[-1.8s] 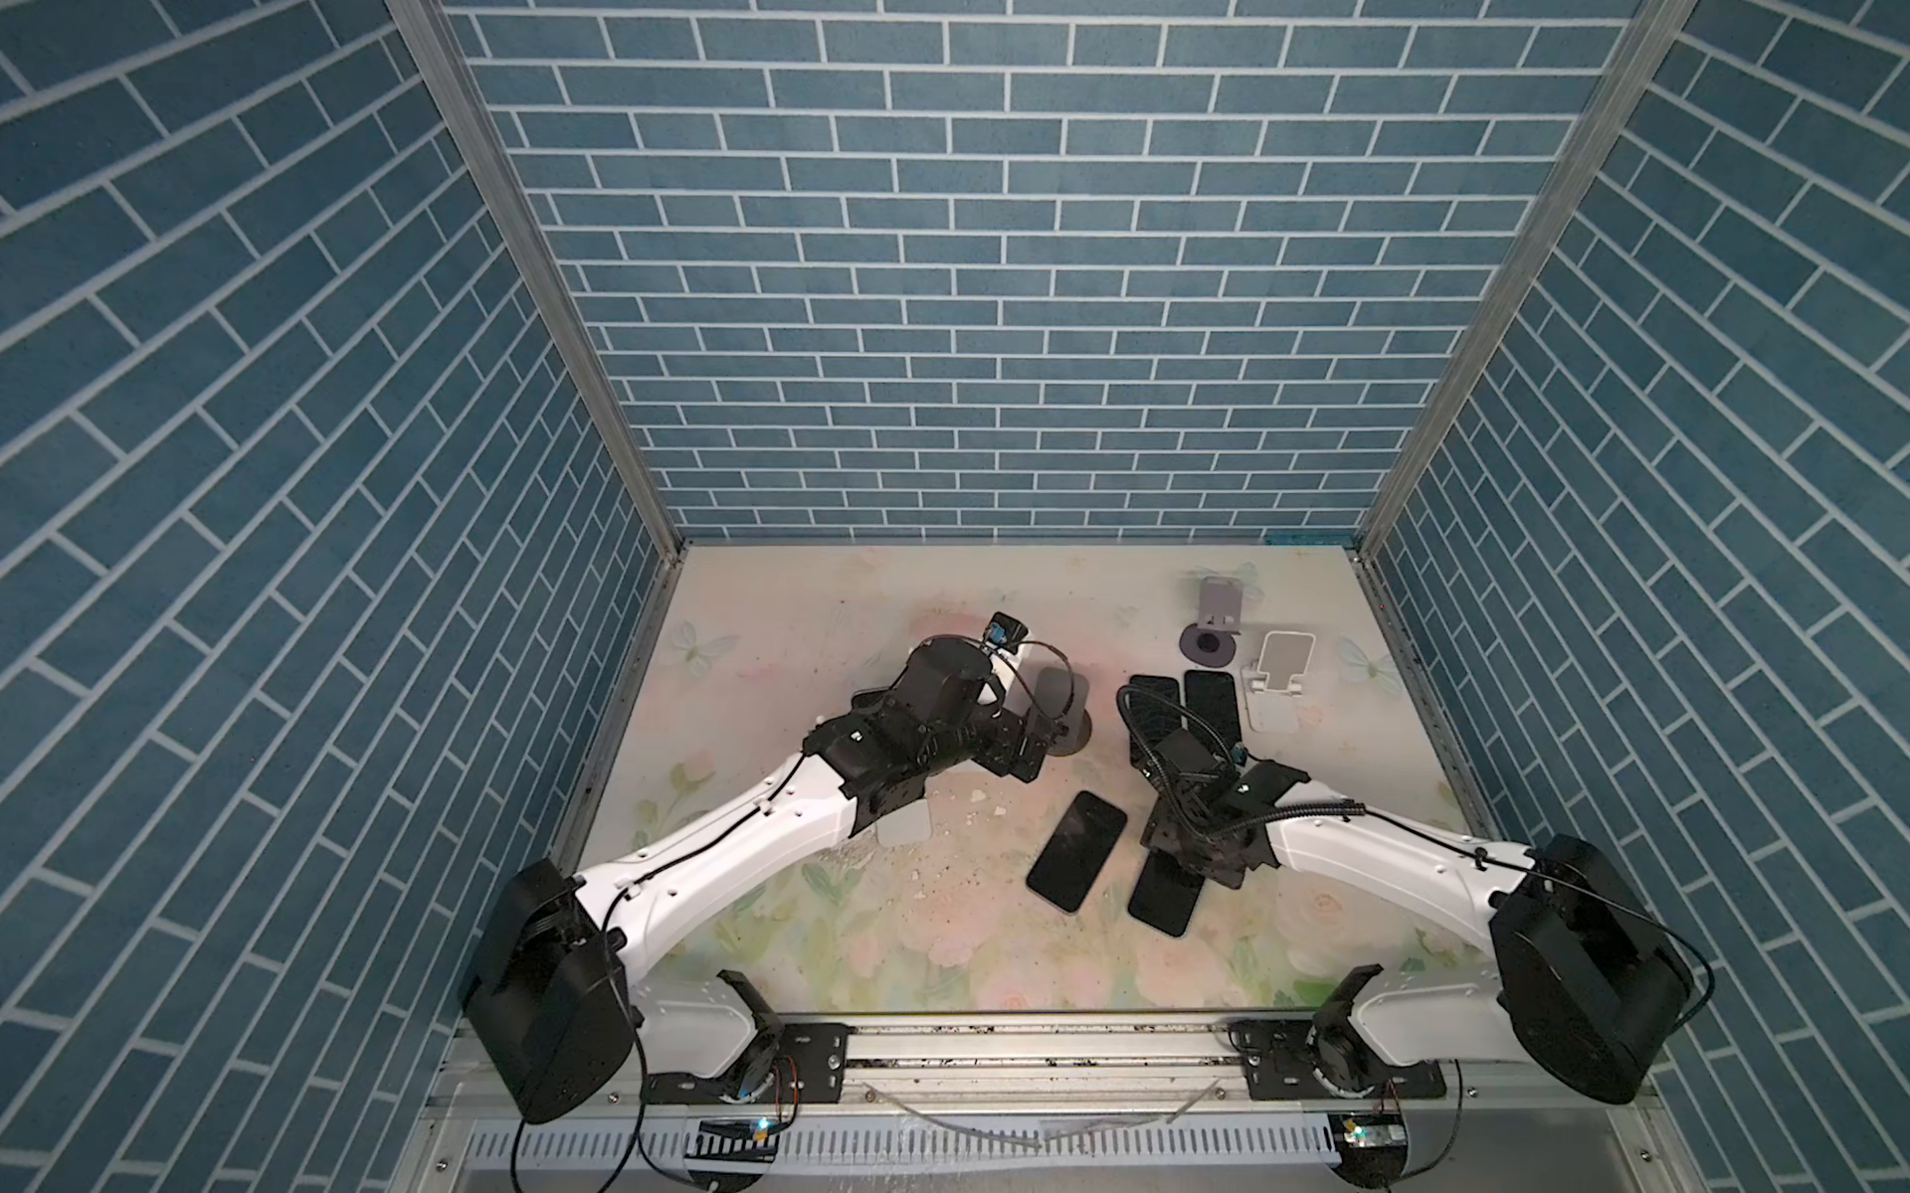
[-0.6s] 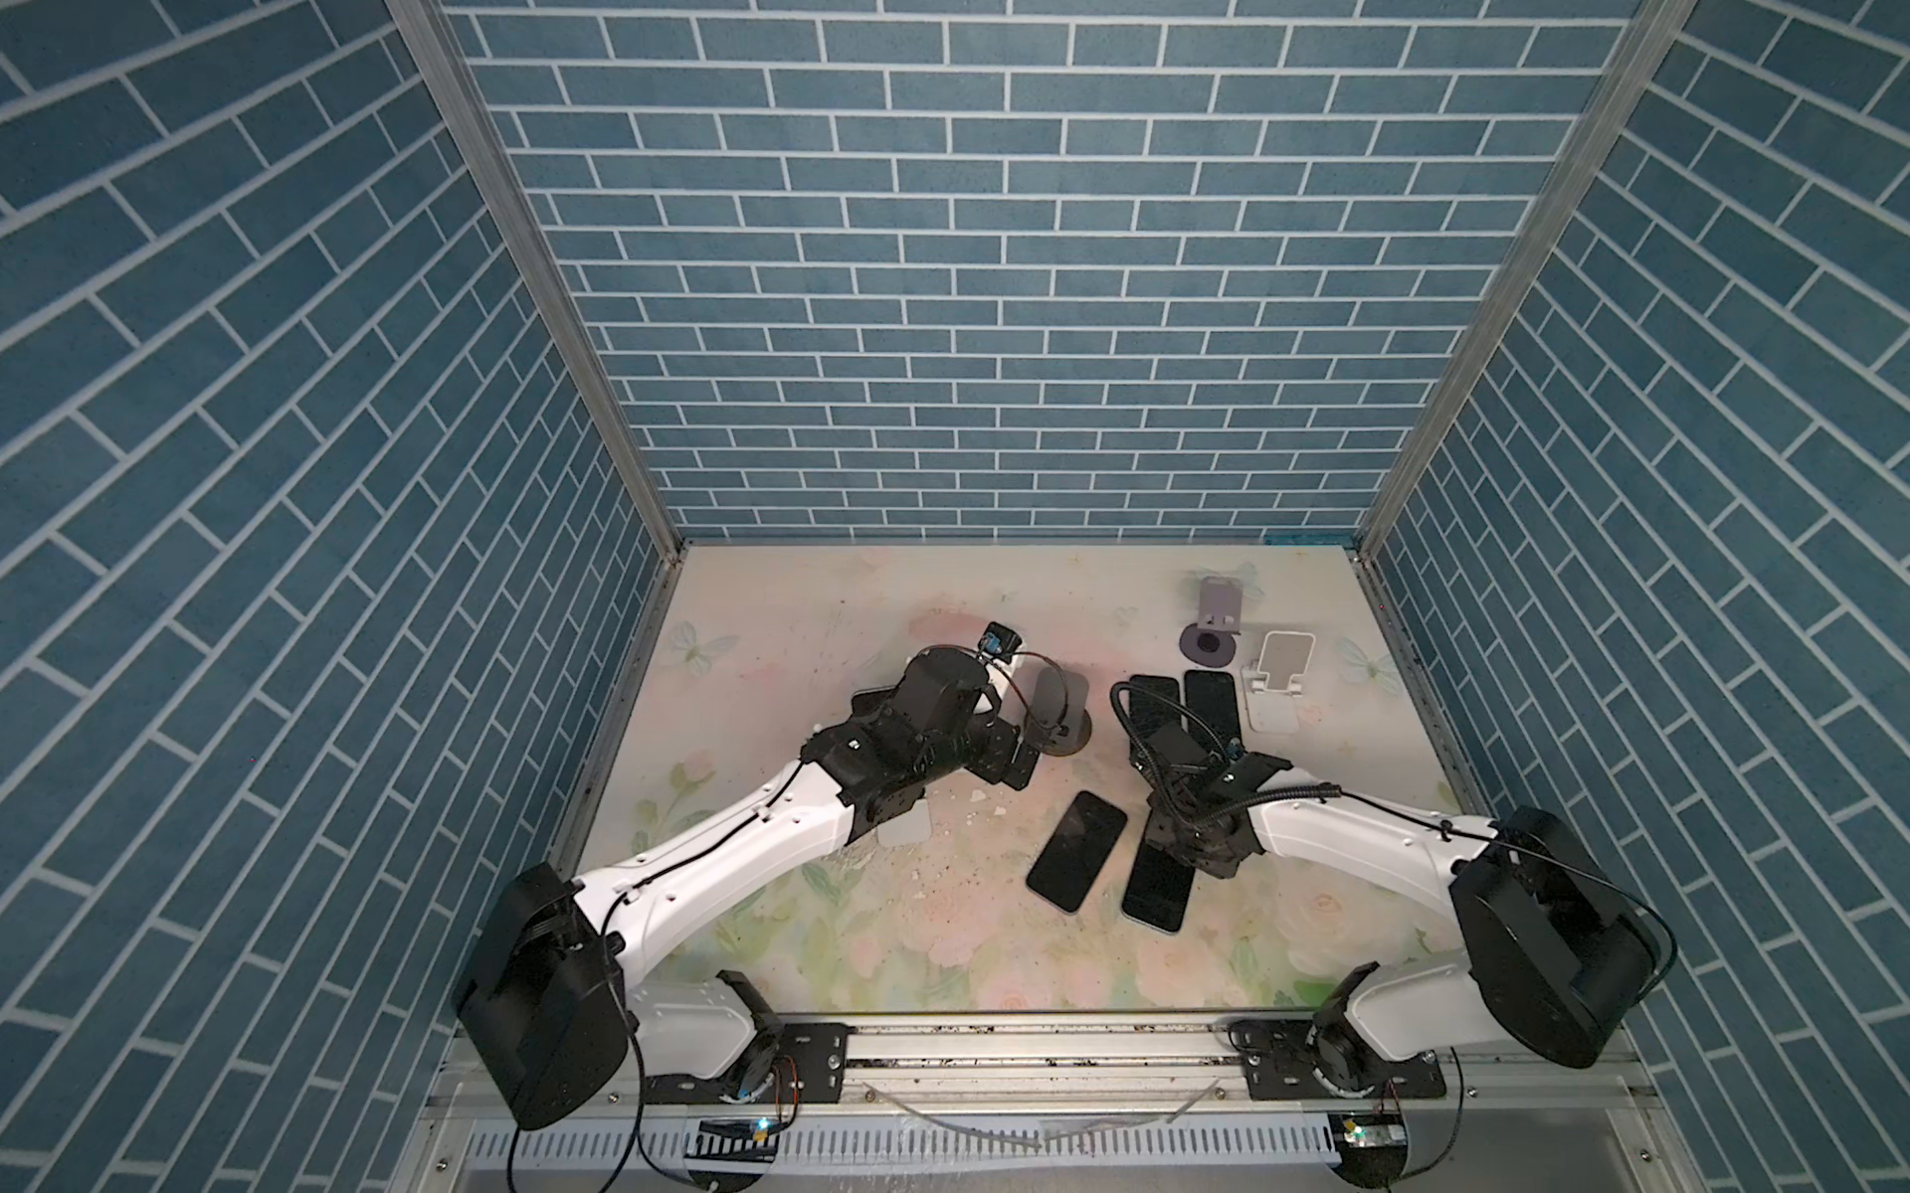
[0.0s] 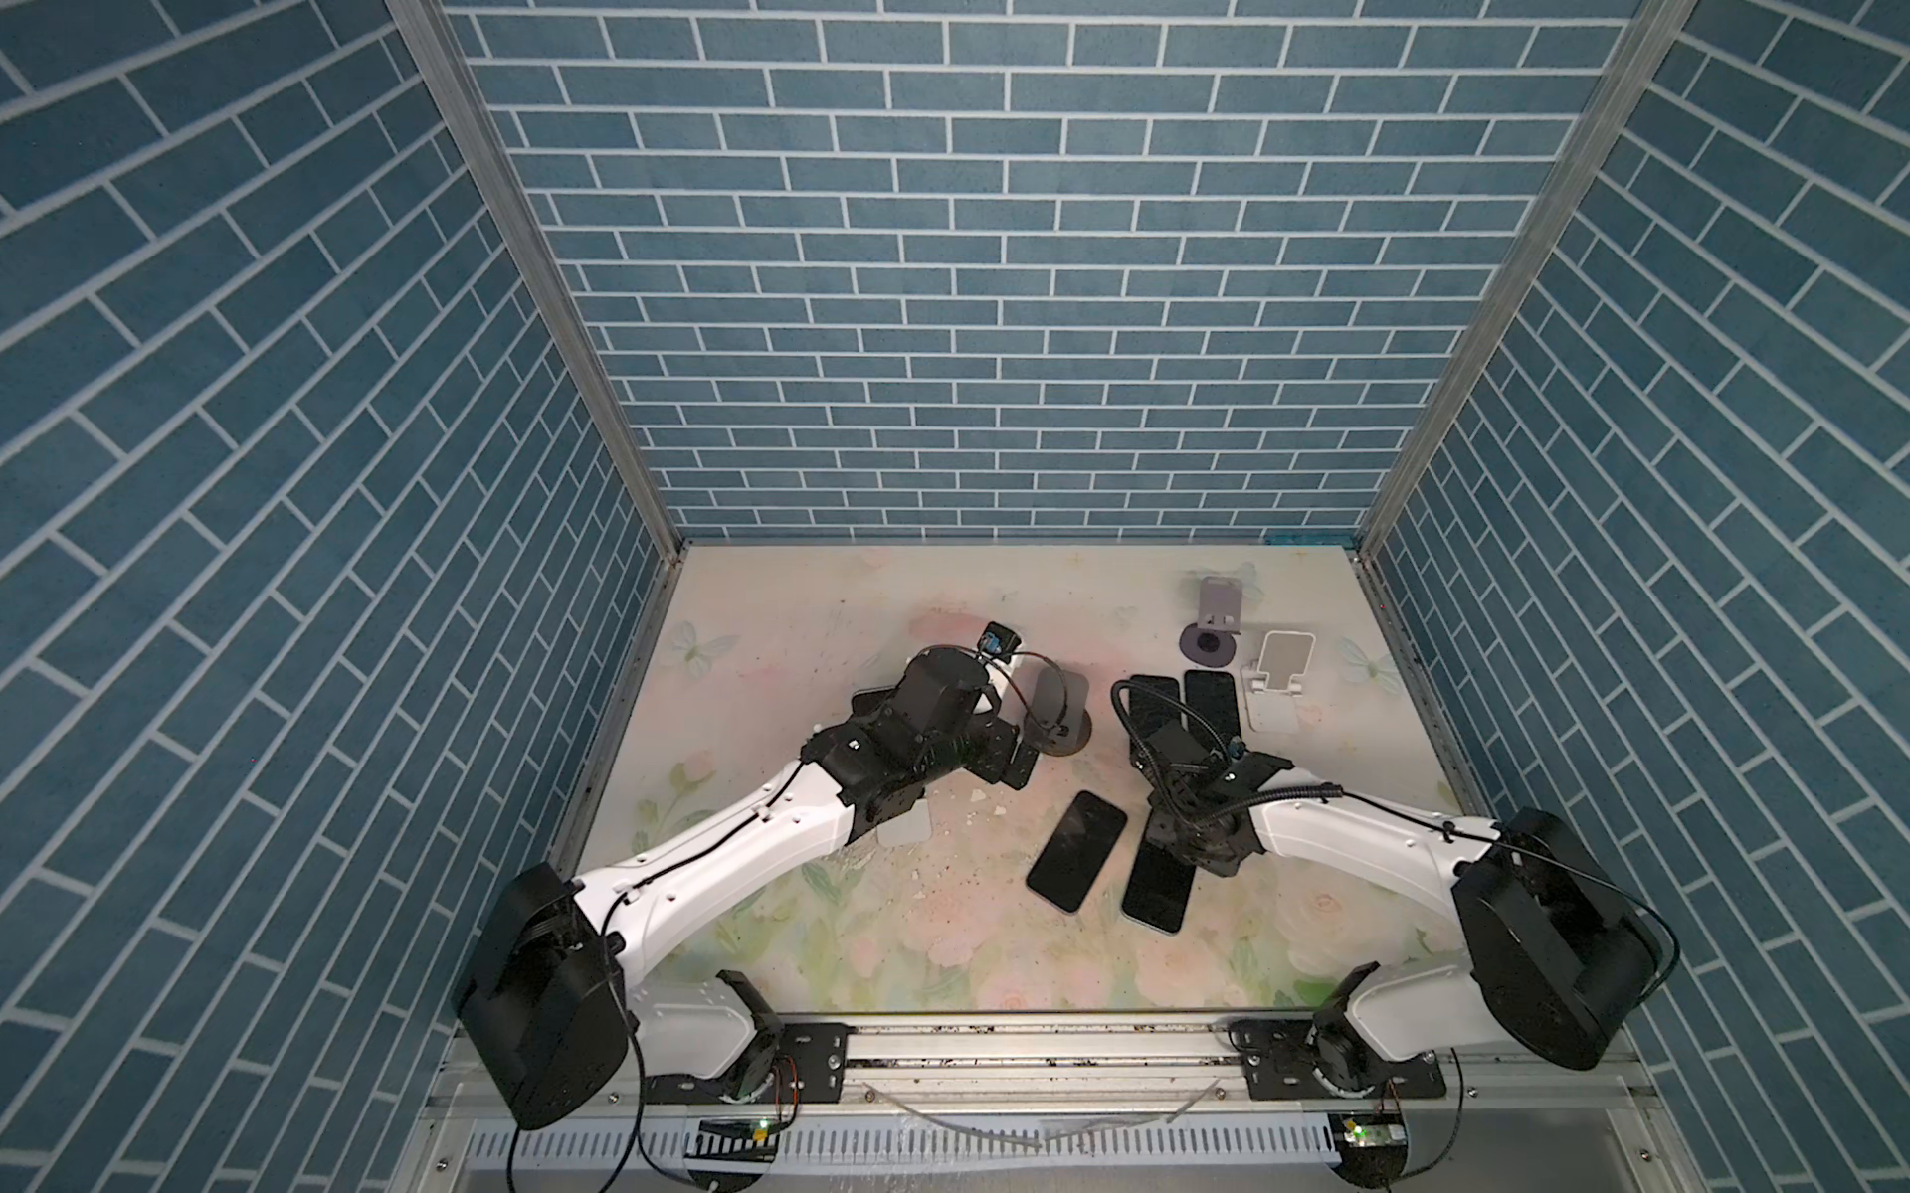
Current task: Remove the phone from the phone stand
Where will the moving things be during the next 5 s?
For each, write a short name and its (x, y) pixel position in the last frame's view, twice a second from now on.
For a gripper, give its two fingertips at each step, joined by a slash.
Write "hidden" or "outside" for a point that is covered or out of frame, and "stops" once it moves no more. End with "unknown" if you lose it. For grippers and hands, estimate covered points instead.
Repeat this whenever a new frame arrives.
left gripper: (973, 719)/(1042, 752) (968, 714)/(1039, 743) (964, 710)/(1036, 734) (931, 686)/(1012, 701) (869, 696)/(952, 700) (841, 718)/(925, 716) (841, 729)/(924, 725) (844, 736)/(928, 730) stops
right gripper: (1134, 847)/(1209, 868) (1136, 805)/(1210, 823) (1137, 764)/(1212, 778) (1140, 698)/(1218, 704) (1142, 680)/(1220, 683) (1144, 674)/(1222, 677) (1142, 675)/(1220, 678) stops

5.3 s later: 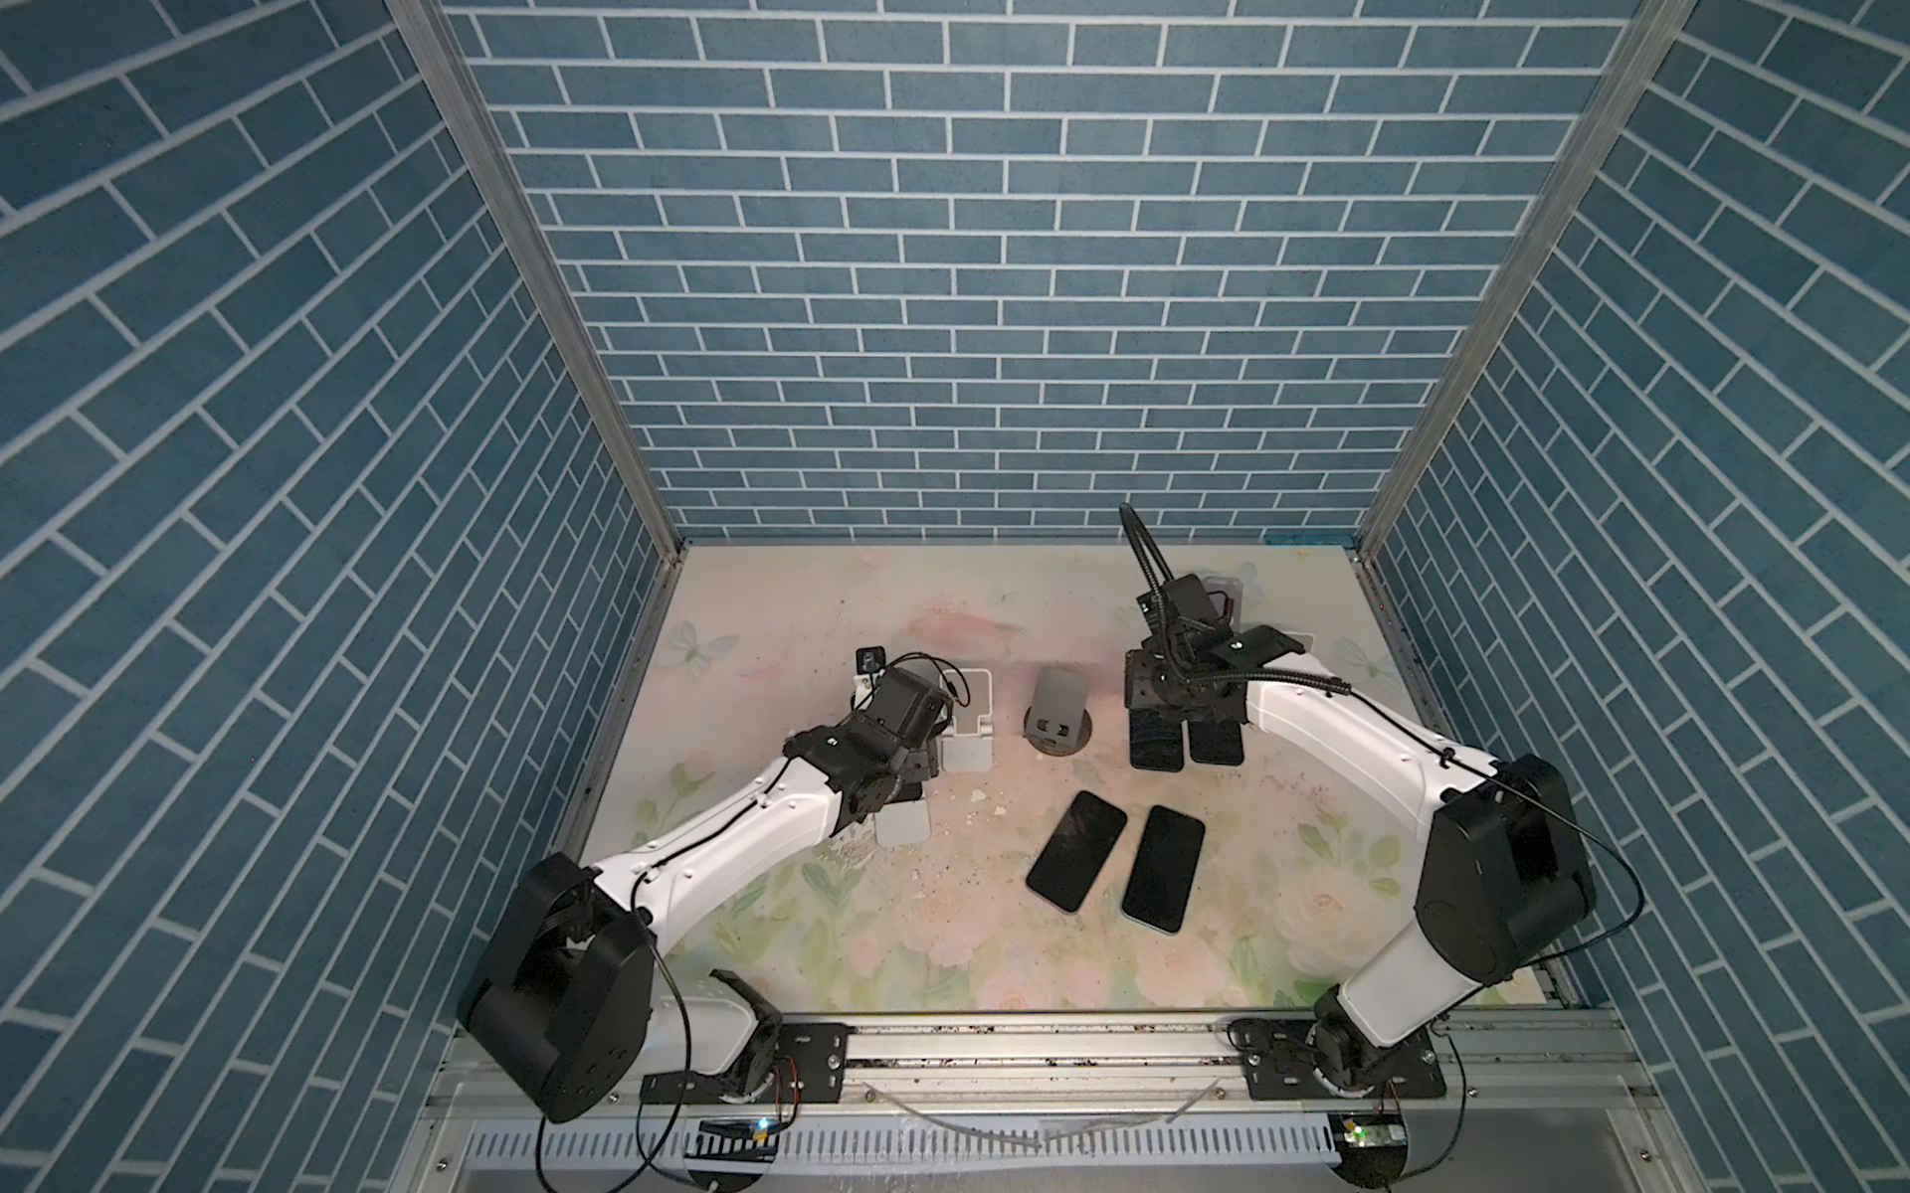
black smartphone: (889, 749) (897, 743) (905, 737) (930, 736) (968, 754) (981, 779) (984, 804) (990, 820) stops
left gripper: (856, 743)/(922, 734) (864, 735)/(931, 730) (872, 727)/(940, 727) (901, 724)/(966, 731) (941, 737)/(1002, 756) (954, 761)/(1013, 784) (959, 786)/(1017, 810) (966, 802)/(1023, 826) (972, 809)/(1028, 834) stops

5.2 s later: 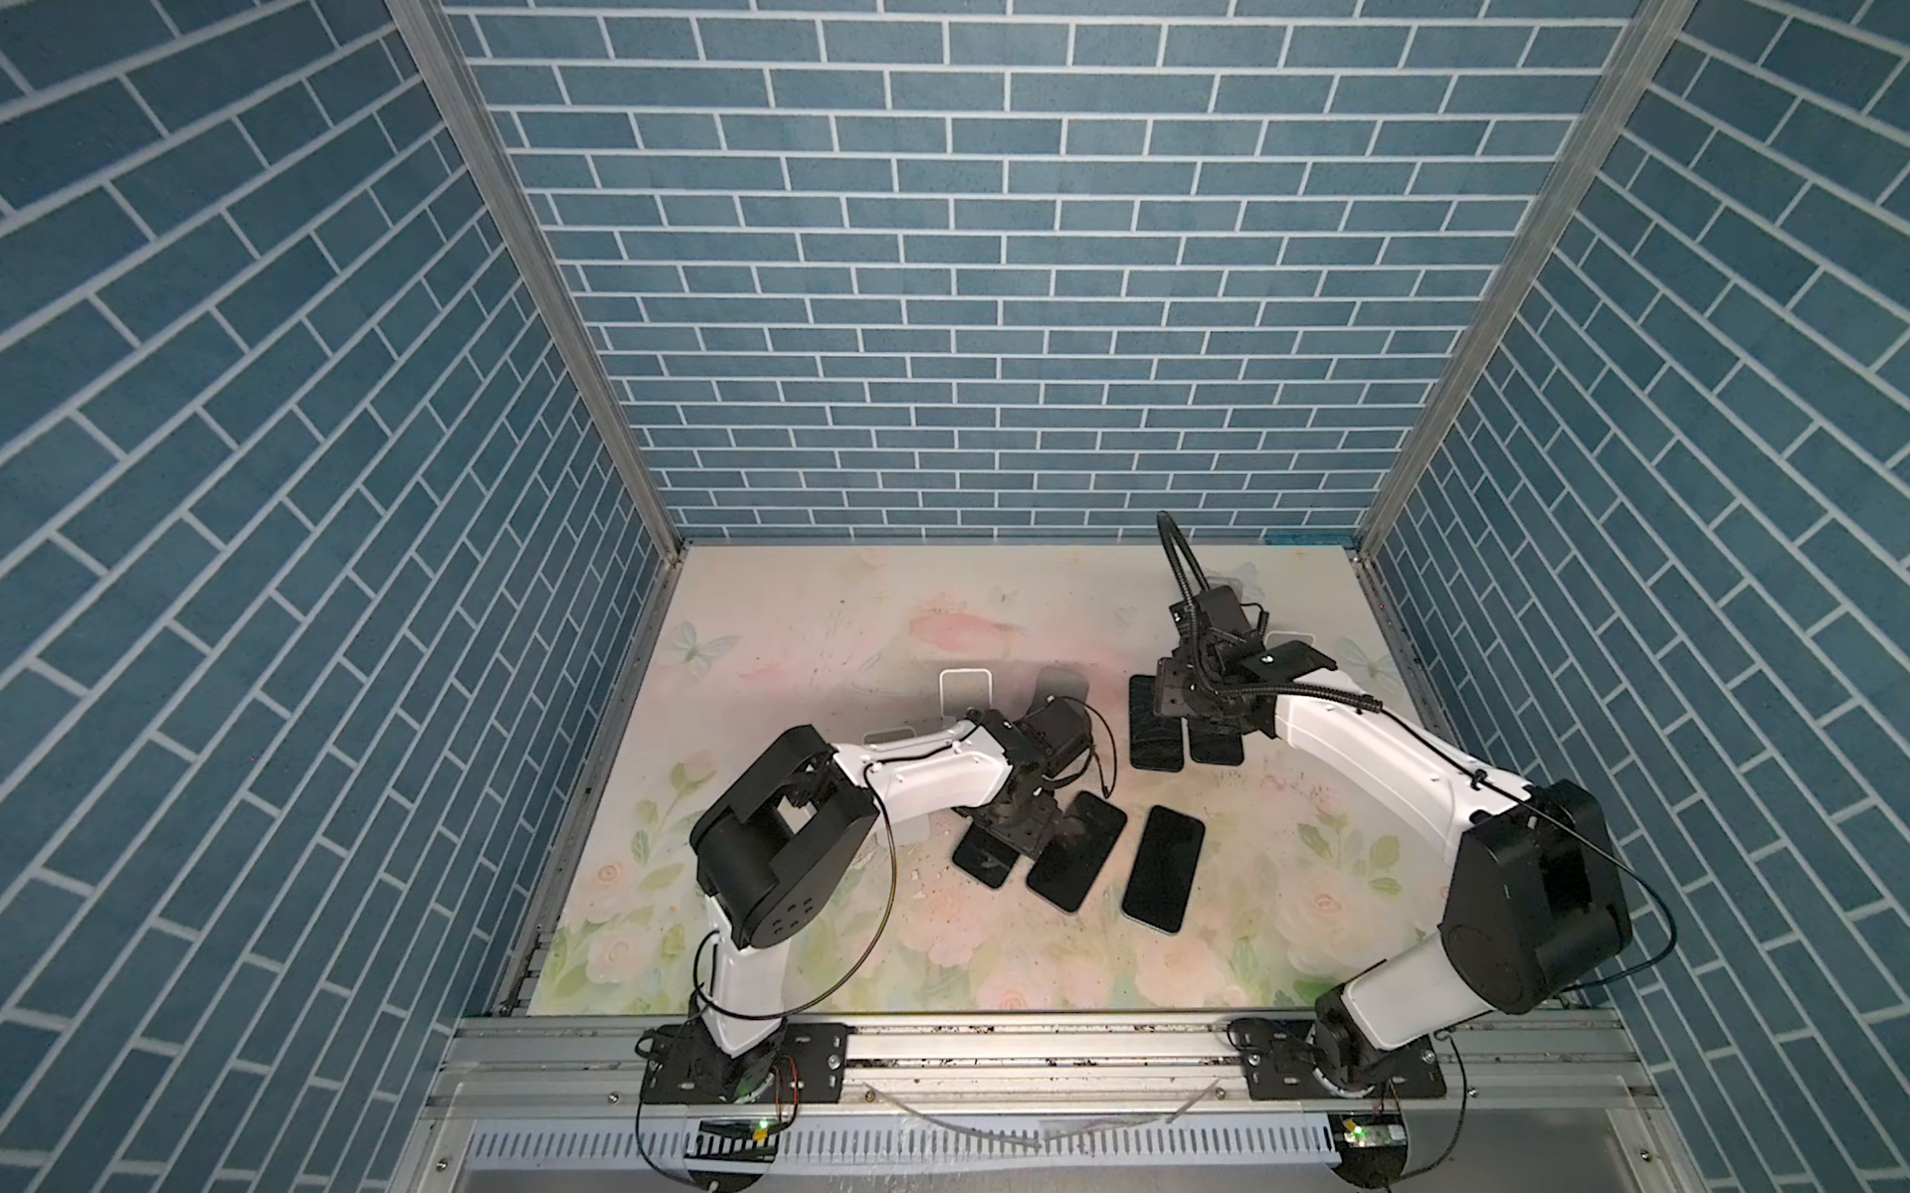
left gripper: (979, 814)/(1033, 841) (979, 814)/(1033, 841) (975, 810)/(1034, 839) (970, 807)/(1037, 841) (967, 803)/(1038, 839) (974, 787)/(1044, 822) (983, 770)/(1052, 803) (880, 752)/(954, 770) (749, 734)/(830, 734) (720, 735)/(800, 735) (725, 724)/(806, 720)
right gripper: (1161, 692)/(1238, 695) (1161, 692)/(1238, 695) (1161, 692)/(1238, 695) (1160, 693)/(1237, 696) (1158, 695)/(1236, 698) (1161, 694)/(1239, 697) (1166, 692)/(1244, 695) (1233, 693)/(1308, 703) (1316, 695)/(1388, 713) (1281, 711)/(1355, 734) (1275, 704)/(1351, 723)

